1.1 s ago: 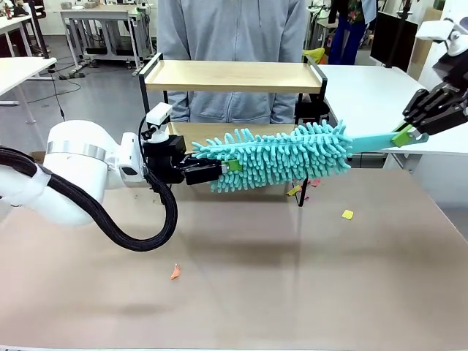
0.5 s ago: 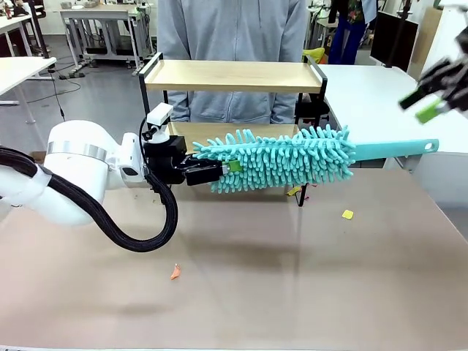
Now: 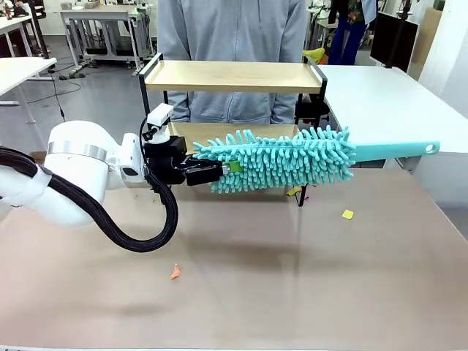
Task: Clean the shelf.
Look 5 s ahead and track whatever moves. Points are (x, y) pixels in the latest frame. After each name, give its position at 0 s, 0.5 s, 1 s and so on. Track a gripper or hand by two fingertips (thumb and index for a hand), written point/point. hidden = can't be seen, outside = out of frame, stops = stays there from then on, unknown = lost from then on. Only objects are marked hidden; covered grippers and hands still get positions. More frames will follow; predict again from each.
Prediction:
turquoise microfiber duster: (306, 156) (306, 156) (275, 76) (177, 16) (84, 15) (56, 33) (58, 74) (54, 98) (51, 101) (55, 106) (56, 106)
robot's left gripper: (246, 167)/(247, 163) (246, 167)/(247, 163) (222, 96)/(222, 93) (141, 5)/(139, 4) (56, 14)/(51, 13) (22, 28)/(14, 27) (45, 81)/(38, 80) (43, 108)/(37, 108) (46, 111)/(40, 111) stops

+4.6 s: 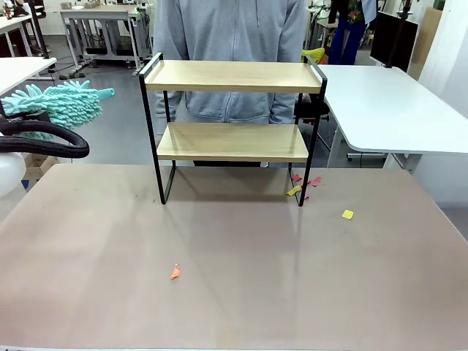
turquoise microfiber duster: (56, 107) (56, 106) (56, 106) (59, 105) (62, 105) (63, 105) (66, 106) (71, 108) (71, 112) (66, 118) hidden
human hand: outside outside (92, 87)/(101, 102) (93, 86)/(102, 101) (95, 85)/(104, 100) (96, 85)/(105, 99) (98, 85)/(107, 100) (104, 87)/(112, 101) (105, 91)/(112, 104) (99, 97)/(105, 109) outside
robot's left gripper: (48, 113)/(41, 112) (48, 113)/(41, 112) (48, 112)/(41, 112) (56, 114)/(33, 113) (45, 100)/(13, 102) outside outside outside stops

